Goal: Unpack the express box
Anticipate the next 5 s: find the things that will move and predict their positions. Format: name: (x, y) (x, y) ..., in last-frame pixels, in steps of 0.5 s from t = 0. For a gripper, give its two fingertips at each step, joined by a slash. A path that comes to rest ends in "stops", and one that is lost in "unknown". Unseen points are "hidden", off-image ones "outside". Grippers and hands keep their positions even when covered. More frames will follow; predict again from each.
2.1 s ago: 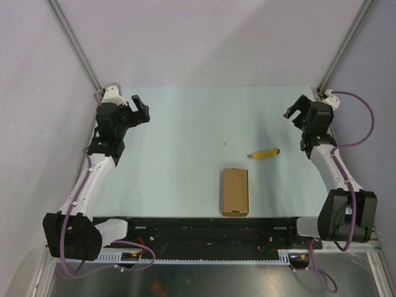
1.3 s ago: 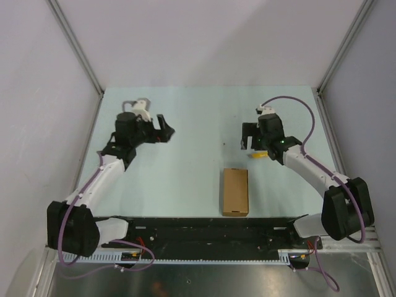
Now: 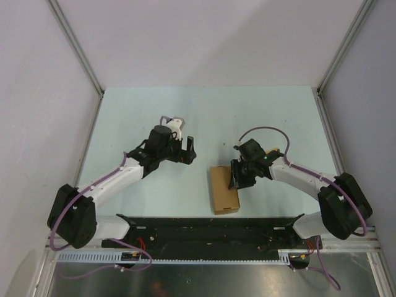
brown cardboard box: (225, 190) (203, 162) stops
yellow utility knife: (264, 153) (264, 153) (264, 153) (264, 153) (264, 153) (264, 154) (263, 152) (255, 139) (242, 117) (236, 103) (232, 96)
robot's left gripper: (177, 150)/(195, 155) (169, 147)/(188, 150) (174, 150)/(193, 149) (187, 146)/(204, 143) (190, 139)/(207, 138) (175, 117)/(193, 114) (172, 111)/(191, 108) (176, 110)/(194, 109) (181, 107)/(198, 106) (196, 93)/(208, 93) (229, 106)/(233, 112)
robot's right gripper: (230, 188)/(236, 188) (208, 156)/(216, 157) (231, 131)/(245, 138) (259, 140)/(273, 150) (265, 147)/(276, 158) (270, 150)/(277, 159) (272, 151)/(273, 153) (260, 130)/(262, 132) (245, 108)/(247, 110) (237, 92)/(238, 93) (232, 83)/(232, 83)

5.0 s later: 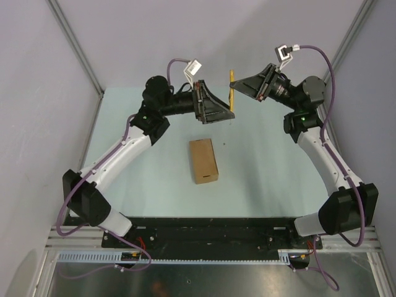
yellow utility knife: (231, 95) (231, 97) (229, 97) (218, 99) (216, 99) (217, 98) (242, 84) (251, 78) (254, 76) (256, 75) (255, 72)
robot's left gripper: (231, 107)/(234, 113) (238, 110)/(239, 112) (237, 108)/(239, 109) (218, 108)/(222, 111) (215, 110)/(219, 113) (210, 106)/(226, 117) (217, 94)/(233, 102) (217, 107)/(231, 114) (199, 97)/(217, 98) (212, 86)/(222, 85) (227, 84)/(233, 86)
robot's right gripper: (232, 83)/(232, 83) (230, 86)/(230, 86) (230, 88)/(235, 85) (221, 87)/(235, 84) (211, 97)/(219, 95) (214, 92)/(214, 92) (241, 75)/(242, 75) (249, 68)/(249, 69) (257, 69)/(258, 69) (254, 64)/(255, 64) (254, 62)/(254, 62)

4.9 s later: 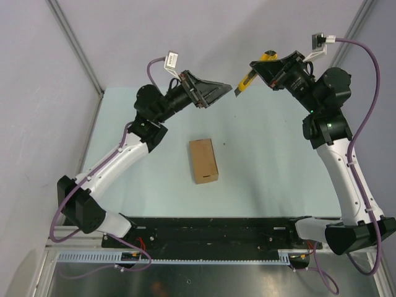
yellow utility knife: (255, 72) (255, 71) (252, 73) (247, 85) (244, 95) (242, 102) (241, 103) (239, 100) (238, 98) stops
robot's left gripper: (224, 84)/(231, 85) (238, 86)/(240, 87) (242, 87)/(242, 87) (236, 90)/(236, 90) (233, 110)/(233, 110) (231, 112)/(231, 112) (230, 113)/(230, 113) (227, 111)/(227, 111) (225, 110)/(225, 110) (224, 113)/(225, 117) (216, 109)/(217, 117)
robot's right gripper: (254, 62)/(254, 62) (253, 58)/(253, 59) (249, 61)/(250, 61) (245, 69)/(251, 68) (240, 107)/(240, 97) (238, 110)/(238, 105) (237, 104)/(238, 102) (237, 102)/(237, 100) (235, 99)/(235, 99) (238, 94)/(238, 94) (239, 93)/(239, 93)

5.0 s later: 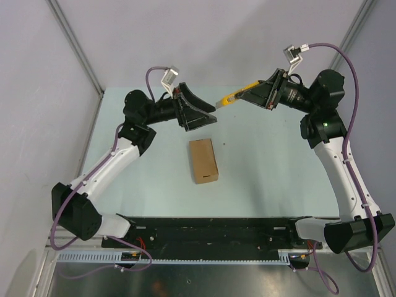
yellow utility knife: (238, 95) (236, 97) (236, 96) (238, 93) (243, 87) (239, 107) (229, 134) (219, 134) (216, 136) (216, 139) (215, 140)
robot's left gripper: (216, 108)/(217, 117) (218, 103)/(219, 107) (220, 107)/(220, 107) (219, 109)/(219, 109) (211, 116)/(213, 120) (185, 131)/(199, 125) (189, 158)/(203, 151) (189, 160)/(204, 151) (192, 155)/(203, 149) stops
robot's right gripper: (239, 93)/(239, 93) (236, 97)/(236, 96) (237, 95)/(237, 94) (238, 94)/(239, 93) (244, 85)/(245, 85) (236, 108)/(237, 108) (232, 130)/(233, 130) (220, 126)/(222, 126) (217, 132)/(218, 131) (217, 135)/(218, 135) (215, 134)/(216, 134)

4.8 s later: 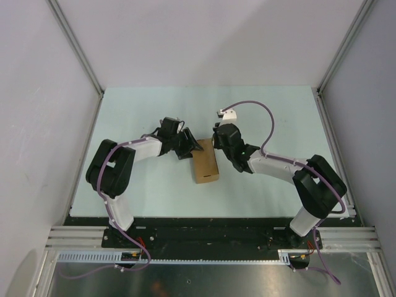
yellow utility knife: (215, 140) hidden hidden hidden hidden hidden hidden hidden hidden (228, 175) (235, 164)
robot's left gripper: (193, 155)/(202, 149) (194, 155)/(202, 149) (193, 155)/(201, 149) (193, 155)/(200, 149) (194, 155)/(199, 149) (194, 155)/(199, 148) (194, 155)/(199, 148) (194, 156)/(199, 148) (194, 156)/(199, 148) (193, 155)/(197, 148) (186, 155)/(197, 143)
robot's right gripper: (216, 135)/(217, 134) (214, 133)/(215, 133) (214, 133)/(215, 133) (213, 136)/(215, 135) (216, 140)/(217, 139) (216, 144)/(217, 144) (218, 150)/(219, 150) (220, 158)/(221, 158) (224, 166)/(225, 166) (229, 173)/(231, 173) (238, 162)/(239, 162)

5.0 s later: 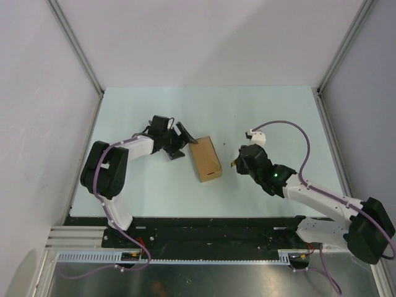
brown cardboard box: (205, 159) (205, 160) (205, 160) (202, 160) (198, 160) (194, 161) (190, 162) (189, 163) (189, 163) (192, 162) (196, 162)
yellow utility knife: (235, 163) (231, 159) (227, 154) (222, 151) (215, 150) (206, 151) (197, 154) (189, 159) hidden hidden hidden
robot's left gripper: (185, 154)/(197, 143) (188, 156)/(196, 150) (193, 154)/(193, 153) (190, 154)/(191, 153) (186, 156)/(187, 155) (179, 166)/(181, 164) (169, 139)/(178, 132) (174, 124)/(184, 120) (182, 132)/(192, 128) (186, 132)/(195, 129) (188, 143)/(195, 140)
robot's right gripper: (237, 161)/(239, 161) (231, 157)/(232, 157) (225, 154)/(227, 153) (220, 150)/(221, 150) (213, 150)/(214, 149) (203, 151)/(205, 150) (196, 153)/(198, 152) (189, 157)/(190, 156) (179, 182)/(180, 181) (186, 178)/(187, 177) (193, 180)/(195, 179)

